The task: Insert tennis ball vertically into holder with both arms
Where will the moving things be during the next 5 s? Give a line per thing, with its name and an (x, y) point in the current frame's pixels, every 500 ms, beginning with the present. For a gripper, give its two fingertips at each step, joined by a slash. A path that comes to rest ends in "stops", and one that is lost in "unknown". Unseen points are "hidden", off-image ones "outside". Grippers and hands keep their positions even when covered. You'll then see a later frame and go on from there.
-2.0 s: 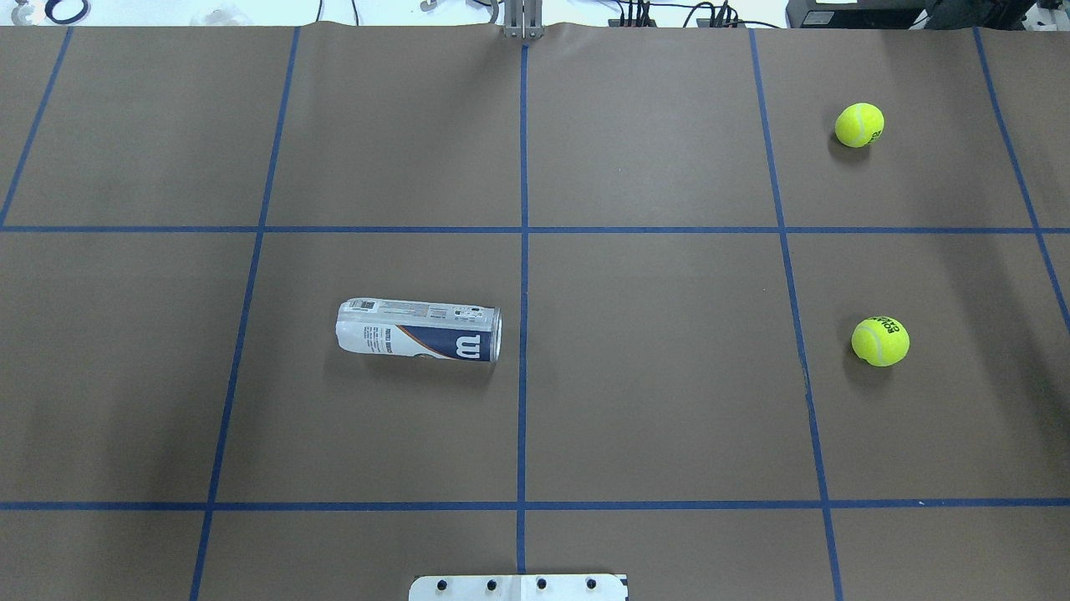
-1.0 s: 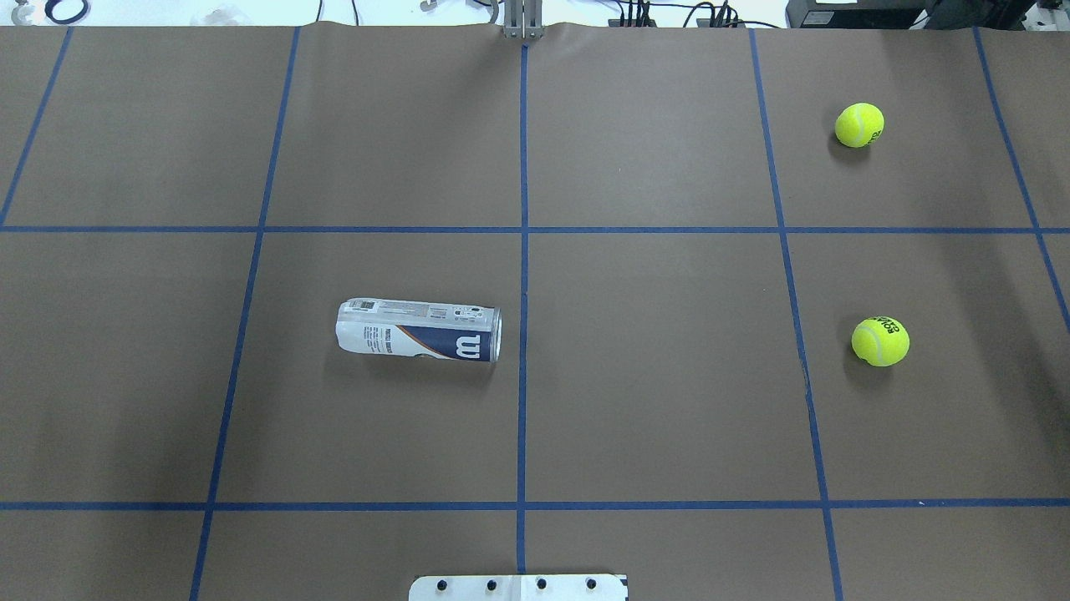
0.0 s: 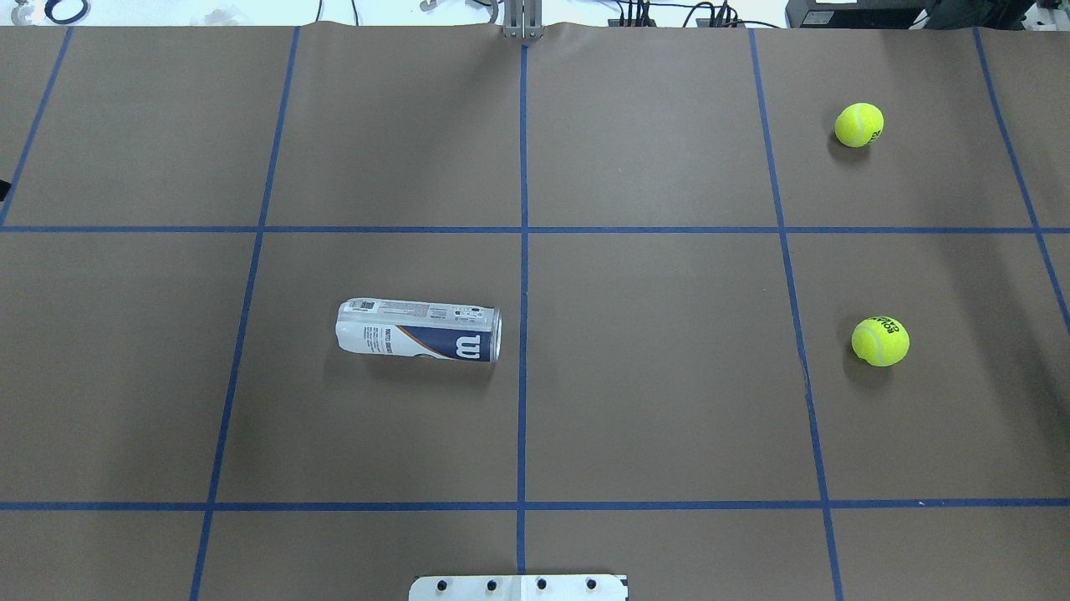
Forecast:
robot's left gripper: outside/(9, 192) (222, 167)/(254, 208) (394, 222)/(422, 273) (477, 237)/(492, 300) (487, 255)/(487, 316) (506, 275)/(501, 338) (509, 287)/(502, 350) (500, 293)/(491, 356) (498, 302)/(489, 364) (505, 316)/(496, 376) (508, 313)/(498, 372)

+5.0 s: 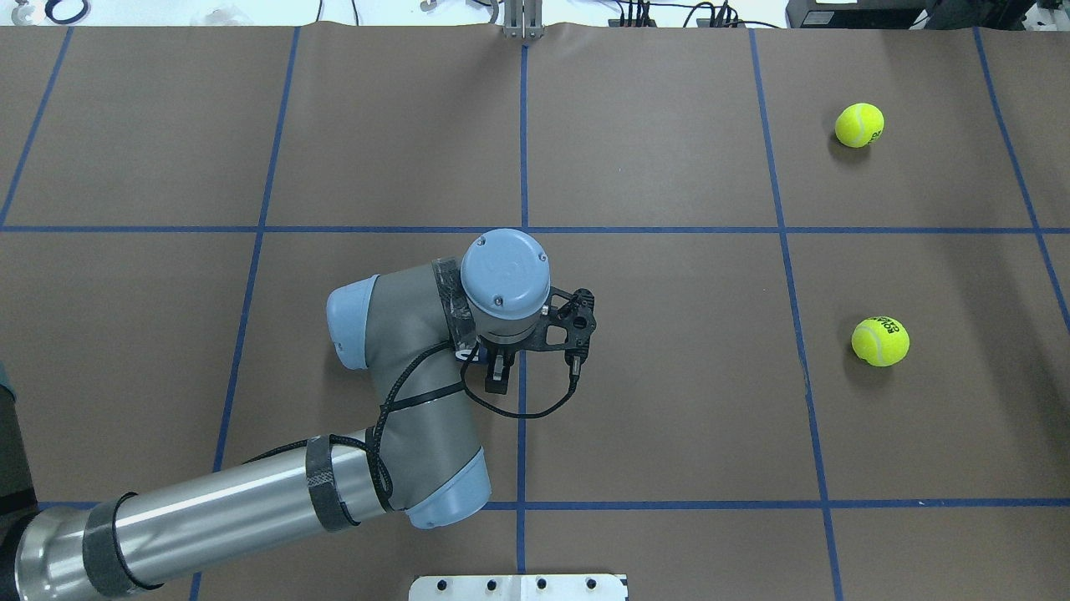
clear Wilson tennis ball can: (420, 331) (420, 331) (420, 331) (420, 331) (420, 331) (420, 330) (421, 329) (433, 313) (470, 272) (523, 229) (542, 212)
robot's left gripper: (508, 313)/(498, 373) (504, 302)/(494, 362) (497, 302)/(487, 362) (496, 307)/(487, 366) (495, 308)/(486, 367) (497, 308)/(489, 366) (500, 307)/(492, 364) (501, 308)/(494, 359) (533, 238)/(534, 294) (566, 150)/(594, 209) (547, 135)/(581, 186)
robot's right gripper: outside outside outside outside outside outside outside outside outside outside (1019, 223)/outside

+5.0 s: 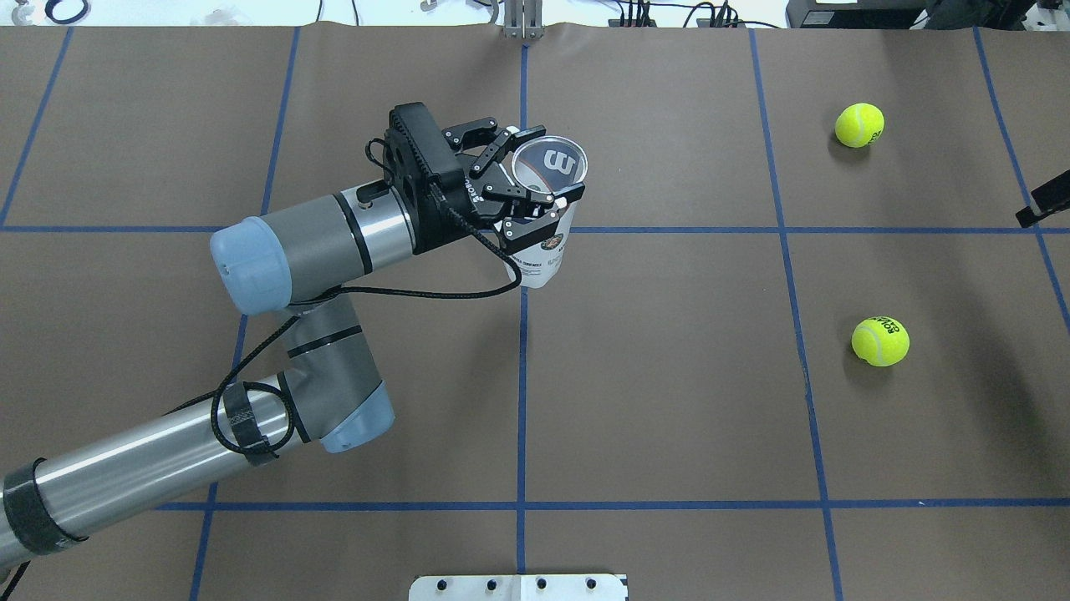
clear Wilson tennis ball can: (542, 212) (542, 216) (538, 227) (533, 238) (528, 249) (525, 253) (522, 257) (520, 262) (520, 273) (520, 284) (521, 291)
yellow tennis ball: (879, 341) (879, 341) (879, 341) (879, 341) (879, 341) (878, 340) (877, 339) (868, 332) (820, 295) (776, 261) (725, 237)
robot's left gripper: (547, 135)/(582, 186) (537, 145)/(573, 196) (527, 179)/(560, 232) (523, 184)/(556, 237) (523, 184)/(555, 237) (516, 192)/(547, 244) (514, 194)/(545, 246) (516, 201)/(548, 253) (518, 217)/(549, 268) (518, 224)/(548, 275) (521, 231)/(550, 283)
robot's right gripper: (1022, 223)/outside (971, 245)/(1024, 239) (903, 289)/(959, 284) (879, 334)/(936, 327) (867, 351)/(925, 341) (855, 349)/(913, 340) (855, 348)/(901, 341) (846, 341)/(886, 334) (793, 290)/(834, 289) (749, 260)/(792, 266) (702, 233)/(749, 244)

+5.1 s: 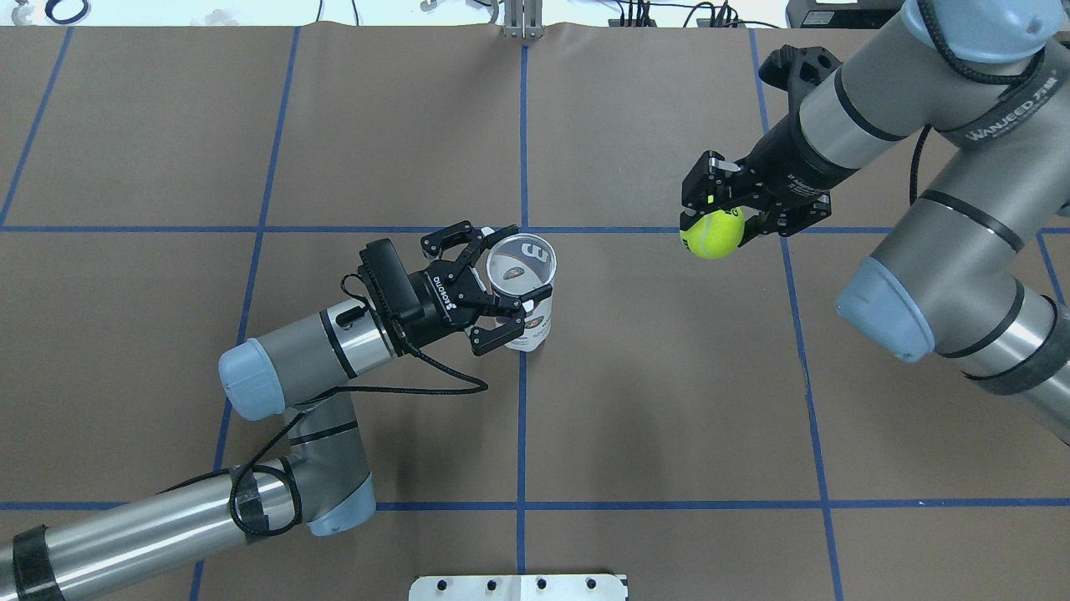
yellow tennis ball: (712, 230) (658, 232) (598, 243) (563, 257) (542, 267) (534, 267) (527, 307) (526, 321) stops
robot's right gripper: (682, 227)/(729, 241) (611, 225)/(661, 245) (559, 238)/(611, 260) (528, 250)/(581, 272) (511, 258)/(564, 280) (504, 256)/(557, 278) (496, 249)/(570, 280) (523, 232)/(596, 264) (678, 178)/(743, 200) (829, 132)/(892, 142) (849, 115)/(908, 126)

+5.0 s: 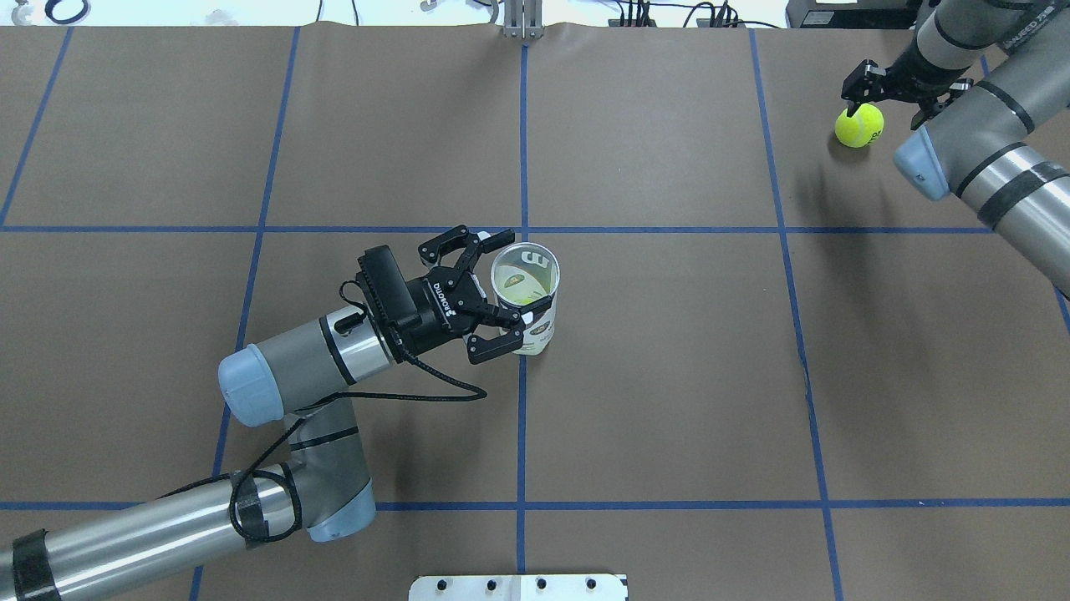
yellow tennis ball: (859, 125) (859, 125) (859, 125) (862, 125) (844, 106) (754, 139) (641, 192) (564, 235) (540, 255) (529, 269) (528, 284)
robot's right gripper: (849, 115)/(908, 126) (834, 121)/(890, 133) (831, 126)/(886, 137) (838, 130)/(879, 138) (825, 112)/(865, 120) (725, 128)/(770, 149) (593, 183)/(641, 215) (530, 230)/(582, 261) (511, 253)/(564, 282) (494, 254)/(547, 282) (489, 248)/(556, 284)

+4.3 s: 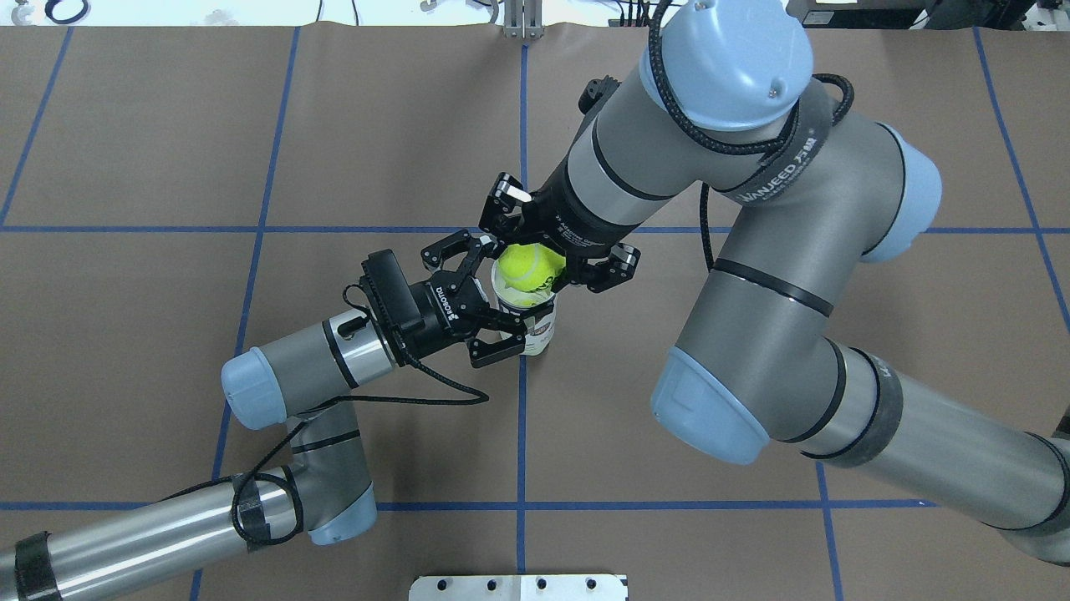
yellow tennis ball: (530, 262) (529, 277) (528, 291) (527, 304) stops
robot's left gripper: (519, 241)/(553, 302) (518, 241)/(552, 302) (518, 241)/(552, 302) (516, 237)/(551, 301) (426, 225)/(460, 293) (314, 160)/(357, 204) (247, 102)/(304, 132) (161, 47)/(220, 73) (101, 64)/(162, 77) (3, 103)/(62, 112) outside
robot's right gripper: (501, 256)/(553, 284) (494, 254)/(547, 282) (487, 245)/(561, 285) (495, 239)/(568, 279) (575, 200)/(644, 239) (715, 154)/(783, 180) (842, 125)/(913, 135) (894, 128)/(966, 134) (930, 138)/(1003, 141) (994, 166)/(1066, 165) (1055, 199)/outside

